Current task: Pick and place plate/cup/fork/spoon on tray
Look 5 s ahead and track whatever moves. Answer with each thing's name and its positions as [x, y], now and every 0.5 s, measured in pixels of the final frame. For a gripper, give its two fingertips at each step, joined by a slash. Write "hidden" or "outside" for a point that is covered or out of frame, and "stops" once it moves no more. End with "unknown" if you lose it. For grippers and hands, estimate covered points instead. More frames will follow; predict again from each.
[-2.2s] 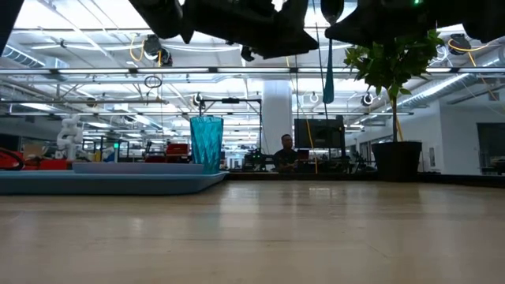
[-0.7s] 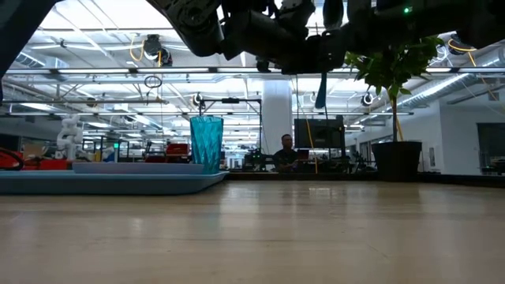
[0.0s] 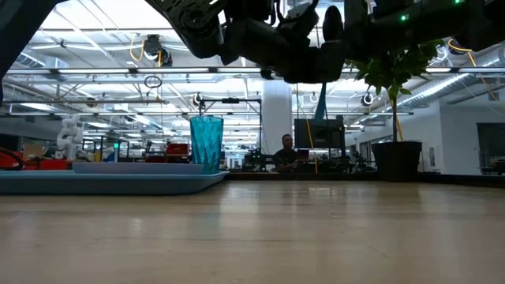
spoon with blue handle: [327, 62] [323, 80] [238, 100] [133, 132] [129, 173] [134, 176] [139, 180] stops
robot's left gripper: [331, 76]/[333, 76] [326, 95]/[327, 96] [227, 127]/[227, 127] [109, 140]/[107, 140] [107, 184]/[104, 185] [116, 186]/[111, 188] [163, 121]/[159, 121] [194, 56]/[194, 54] [159, 85]/[159, 85] [148, 79]/[147, 79] [148, 84]/[148, 84]
robot's right gripper: [320, 45]/[322, 46] [340, 31]/[345, 39] [367, 24]/[367, 32] [368, 28]/[367, 35] [367, 31]/[366, 37] [367, 31]/[366, 37] [368, 27]/[366, 33] [369, 22]/[368, 24] [373, 48]/[373, 48] [382, 56]/[382, 56] [387, 55]/[387, 55]

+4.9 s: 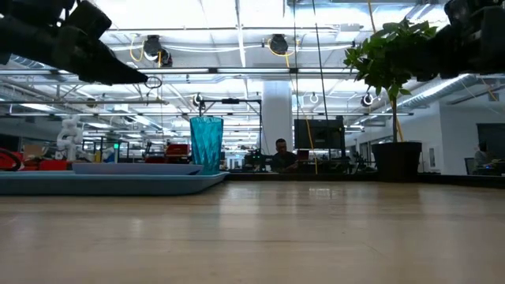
robot's left gripper: [148, 79]/[148, 79] [148, 90]/[147, 90] [148, 88]/[148, 88] [150, 78]/[150, 78] [150, 78]/[150, 78] [147, 86]/[147, 86] [148, 85]/[147, 85] [142, 82]/[142, 81] [139, 90]/[139, 90] [137, 90]/[137, 90] [123, 72]/[123, 72]
robot's right gripper: [386, 63]/[386, 63] [395, 39]/[395, 39] [406, 47]/[406, 47] [398, 57]/[398, 57] [396, 62]/[396, 62] [394, 76]/[394, 76] stops

